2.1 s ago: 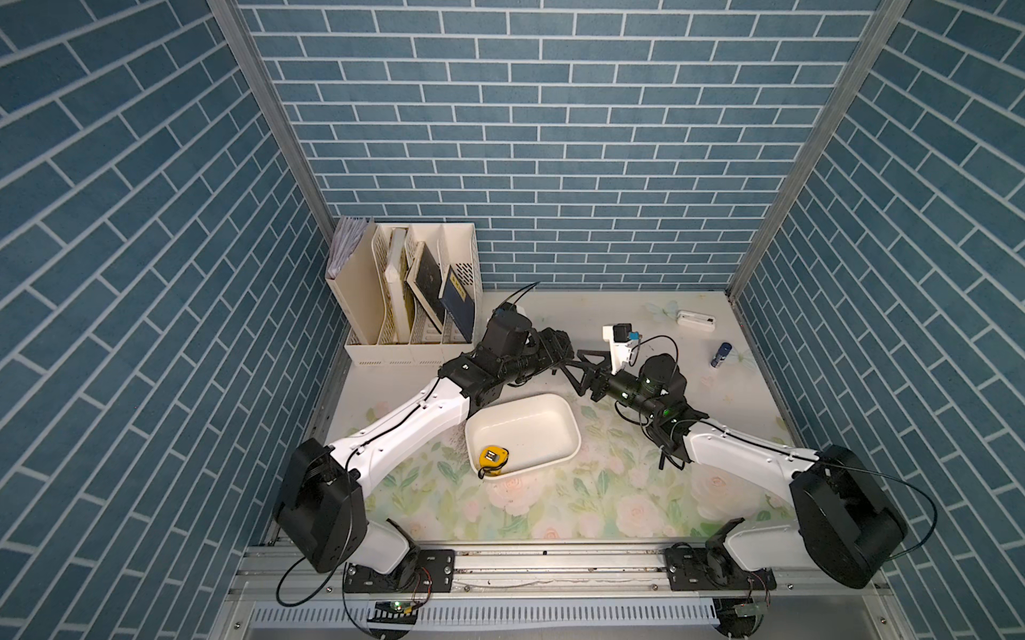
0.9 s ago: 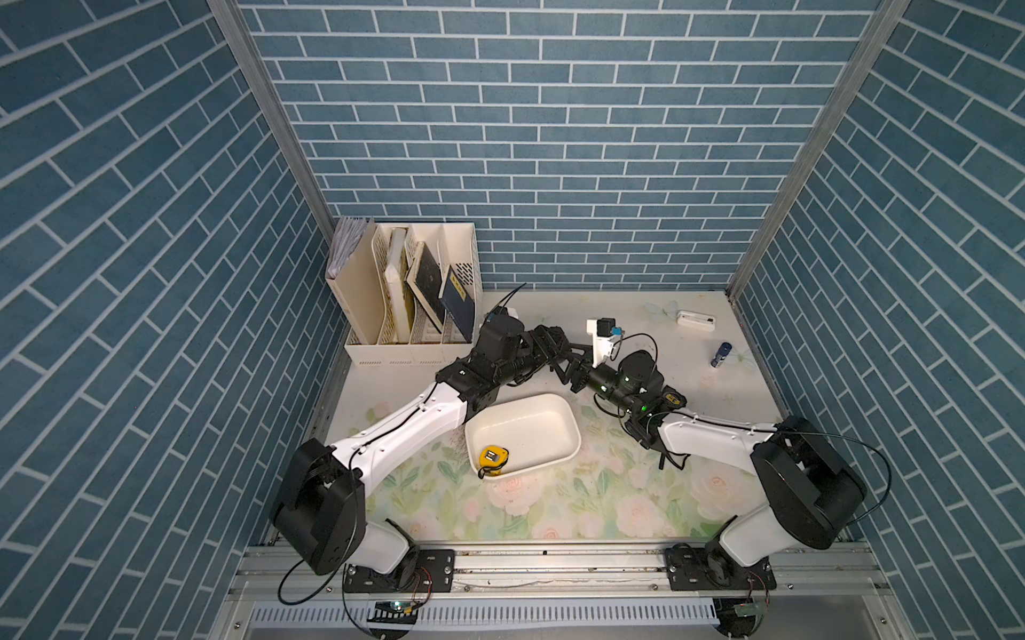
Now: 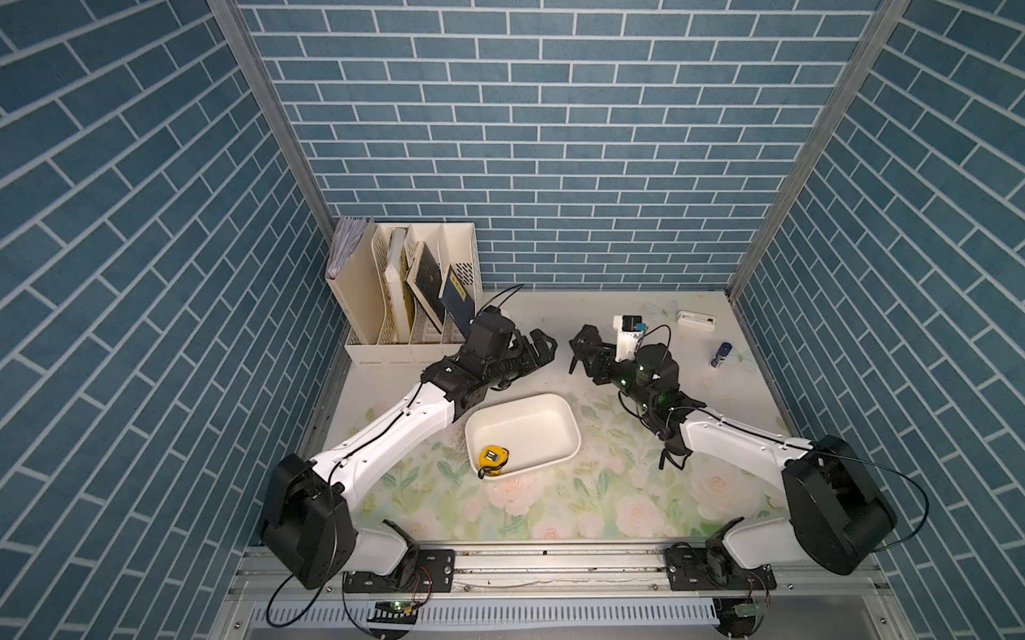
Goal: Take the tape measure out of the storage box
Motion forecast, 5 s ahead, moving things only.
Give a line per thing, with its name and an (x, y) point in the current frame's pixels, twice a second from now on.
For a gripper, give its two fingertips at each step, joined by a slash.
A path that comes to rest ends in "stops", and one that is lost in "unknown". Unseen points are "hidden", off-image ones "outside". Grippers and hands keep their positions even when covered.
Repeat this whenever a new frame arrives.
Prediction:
black tape measure: (588, 342) (600, 361) (613, 379) (616, 386) stops
left gripper: (553, 355)/(543, 331) (534, 384)/(536, 367) (515, 412)/(530, 402) (511, 418)/(529, 410) (511, 418)/(530, 410) (506, 427)/(528, 420) (493, 448)/(524, 443) (471, 461)/(506, 461) (469, 461)/(505, 466) (478, 459)/(512, 463) (484, 458)/(518, 462)
right gripper: (575, 349)/(596, 333) (588, 366)/(607, 350) (601, 382)/(618, 366) (606, 391)/(621, 373) (608, 396)/(623, 376) (612, 394)/(628, 373) (615, 386)/(631, 365) (625, 384)/(636, 363) stops

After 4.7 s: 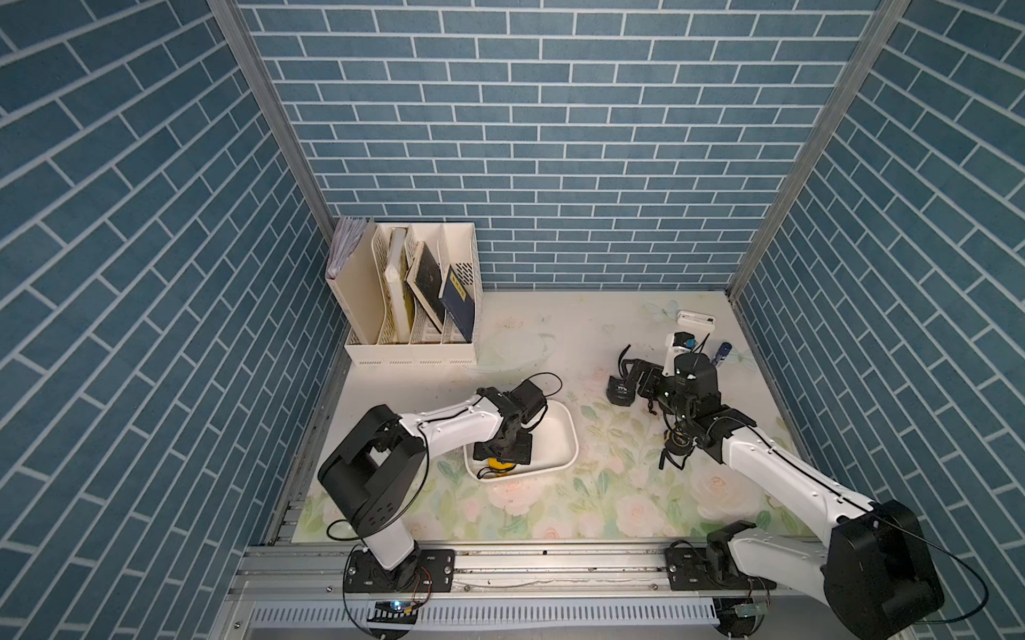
yellow tape measure: (500, 461) (504, 462) (508, 462) (519, 466) (530, 470) stops
left gripper: (482, 458)/(516, 462) (484, 458)/(519, 462) (487, 458)/(522, 462) (489, 458)/(524, 462) (492, 458)/(526, 462) (495, 454)/(531, 458) (501, 449)/(542, 453) (507, 461)/(552, 470) (510, 467)/(554, 477) stops

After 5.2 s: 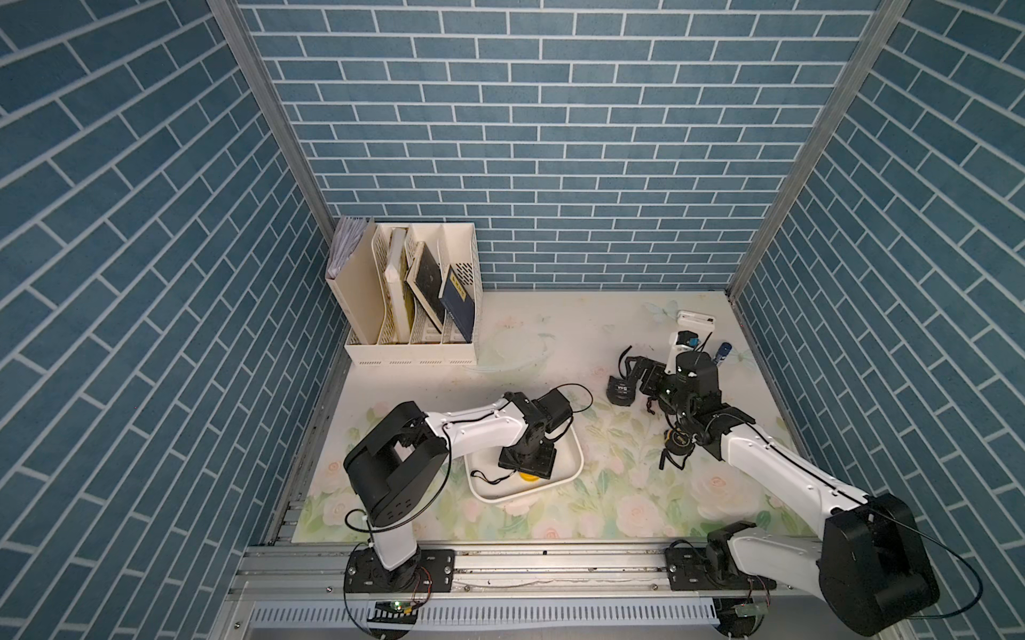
yellow tape measure: (530, 469) (528, 455) (528, 433) (533, 402) (554, 368) (567, 347) stops
left gripper: (514, 466)/(544, 475) (512, 453)/(544, 462) (513, 434)/(545, 442) (528, 413)/(548, 398) (556, 381)/(554, 354) (567, 360)/(562, 333) (568, 360)/(562, 333) (567, 362)/(562, 334) (565, 363)/(561, 334) (559, 366)/(556, 338) (554, 368)/(554, 336)
right gripper: (634, 381)/(642, 358) (634, 381)/(642, 358) (634, 382)/(642, 360) (631, 389)/(631, 366) (617, 400)/(623, 381) (586, 395)/(615, 381) (569, 383)/(598, 367) (554, 374)/(585, 357) (557, 370)/(585, 349) (554, 365)/(578, 344) (557, 362)/(573, 342)

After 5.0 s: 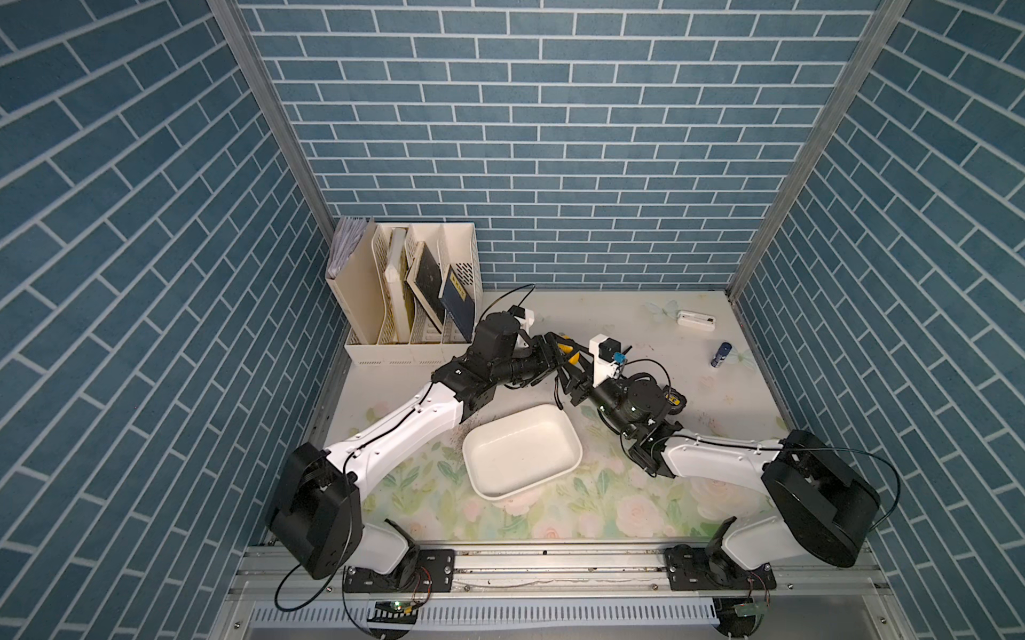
yellow tape measure: (565, 352) (565, 348) (564, 344) (602, 368) (610, 394) (611, 409) (616, 421) (629, 430) (636, 432) stops
left gripper: (554, 368)/(554, 336) (551, 368)/(553, 334) (548, 368)/(551, 333) (536, 379)/(549, 347) (544, 405)/(553, 368) (541, 426)/(556, 392) (530, 439)/(550, 410) (527, 437)/(549, 411) (526, 431)/(548, 405) stops
right gripper: (557, 362)/(573, 342) (559, 359)/(573, 341) (561, 357)/(572, 339) (594, 374)/(612, 362) (597, 398)/(620, 389) (602, 416)/(621, 406) (610, 429)/(626, 418) (622, 438)/(637, 424) (628, 440)/(644, 426) stops

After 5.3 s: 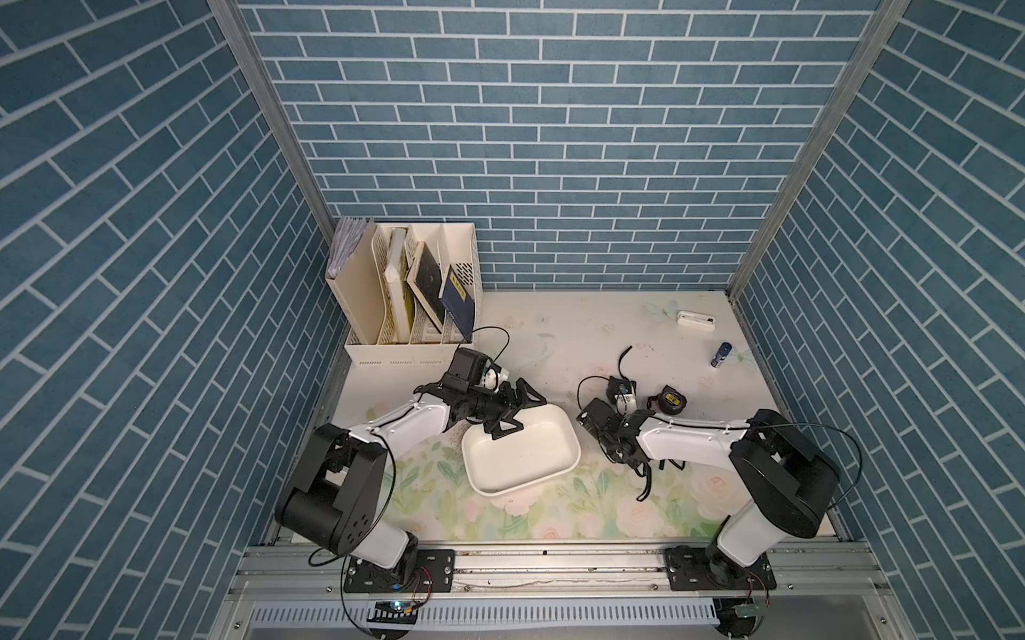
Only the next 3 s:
left gripper: (524, 427)/(548, 402) (518, 403)/(538, 378) (485, 367)/(488, 338) (447, 387)/(421, 368) (444, 381)/(392, 382) stops
right gripper: (623, 437)/(652, 422) (628, 399)/(668, 393) (659, 361)/(711, 362) (674, 383)/(728, 384) (683, 378)/(736, 384) stops

